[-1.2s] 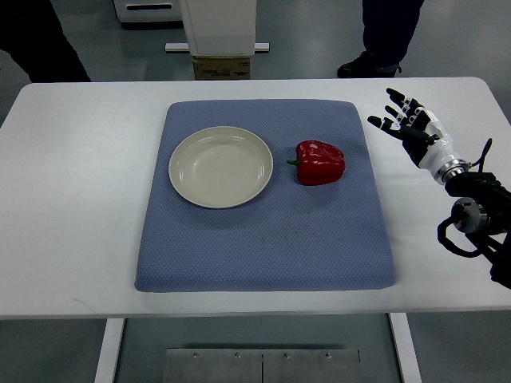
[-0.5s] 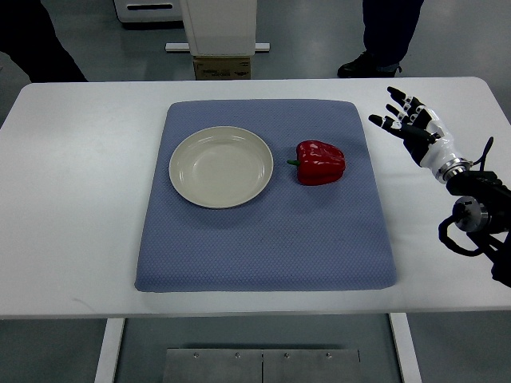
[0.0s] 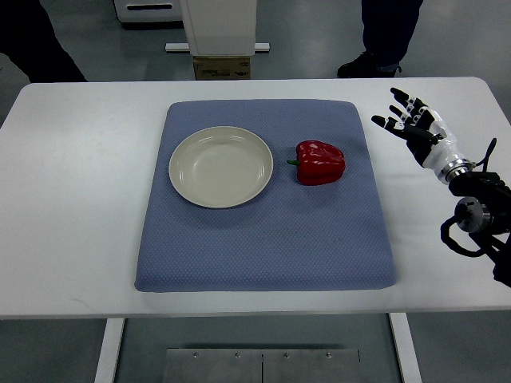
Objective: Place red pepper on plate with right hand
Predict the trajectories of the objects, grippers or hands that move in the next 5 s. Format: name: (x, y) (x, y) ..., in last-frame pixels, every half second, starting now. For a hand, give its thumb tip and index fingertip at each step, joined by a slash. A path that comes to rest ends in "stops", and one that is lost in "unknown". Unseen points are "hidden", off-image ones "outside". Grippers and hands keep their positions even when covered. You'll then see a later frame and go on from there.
black and white robot hand: (372, 119)/(391, 89) (385, 120)/(406, 92) (387, 108)/(407, 80) (368, 108)/(386, 68) (345, 126)/(350, 77) (327, 151)/(315, 99) (313, 170)/(293, 121) (315, 177)/(294, 129) (317, 182)/(294, 135) (314, 184)/(292, 138) (314, 186)/(294, 143)

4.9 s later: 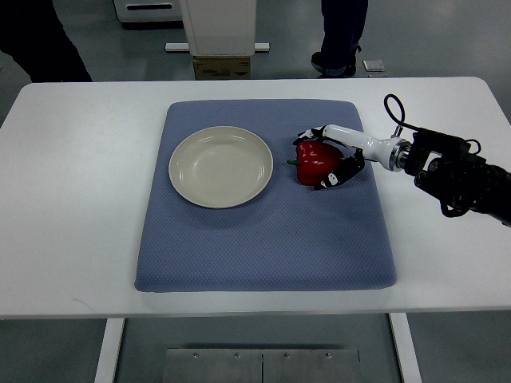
red bell pepper: (319, 163) (317, 157) (304, 136) (258, 128) (250, 138) (242, 148) (239, 155) (241, 156) (243, 154) stops
black and white robot hand: (315, 188)/(294, 144) (311, 177)/(293, 137) (297, 156)/(280, 114) (252, 149)/(232, 107) (244, 159)/(225, 116) (236, 169)/(217, 126) (232, 176)/(215, 134) (231, 178)/(214, 133) (229, 177)/(210, 127) (232, 156)/(218, 104) (257, 123)/(262, 75)

